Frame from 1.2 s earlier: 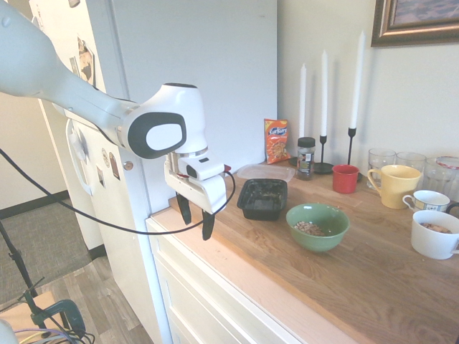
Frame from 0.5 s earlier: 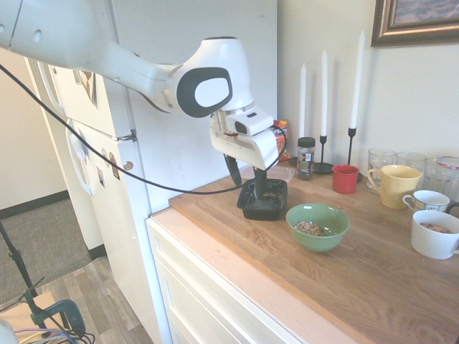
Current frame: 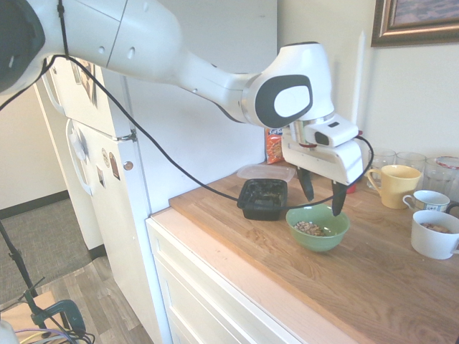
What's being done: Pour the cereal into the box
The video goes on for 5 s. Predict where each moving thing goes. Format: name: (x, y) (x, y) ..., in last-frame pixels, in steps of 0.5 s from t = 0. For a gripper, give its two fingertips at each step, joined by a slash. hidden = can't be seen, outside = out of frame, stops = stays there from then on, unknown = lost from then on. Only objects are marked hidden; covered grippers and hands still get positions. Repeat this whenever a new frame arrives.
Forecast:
green bowl: (318, 227) (318, 227) (318, 227) (318, 227) (319, 227) (321, 224) (320, 211) (298, 174) (279, 172) (283, 172) (286, 171)
gripper: (337, 211)/(312, 198) (360, 242)/(337, 220) (356, 263)/(334, 239) (351, 259)/(333, 239) (343, 252)/(334, 241) (336, 245)/(334, 243) (343, 225)/(342, 223) (321, 178)/(319, 177) (291, 169)/(290, 169) (303, 162)/(302, 162) (299, 153)/(298, 155)

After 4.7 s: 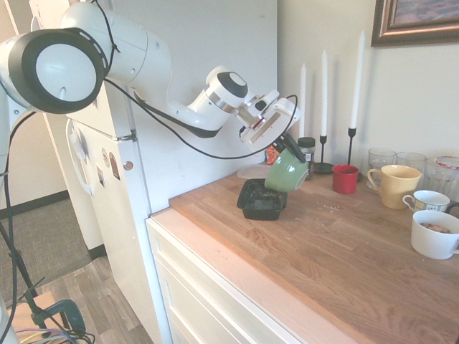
green bowl: (286, 171) (285, 171) (285, 170) (283, 169) (278, 168) (290, 164) (306, 184) (323, 205) (336, 226) (341, 226) (341, 226)
gripper: (303, 159)/(301, 160) (294, 150)/(294, 151) (291, 149)/(290, 150) (287, 148)/(286, 149) (281, 145)/(281, 147) (309, 162)/(308, 162) (342, 208)/(340, 207) (341, 228)/(339, 226) (351, 249)/(350, 247) (358, 249)/(356, 247) (363, 245)/(353, 238)

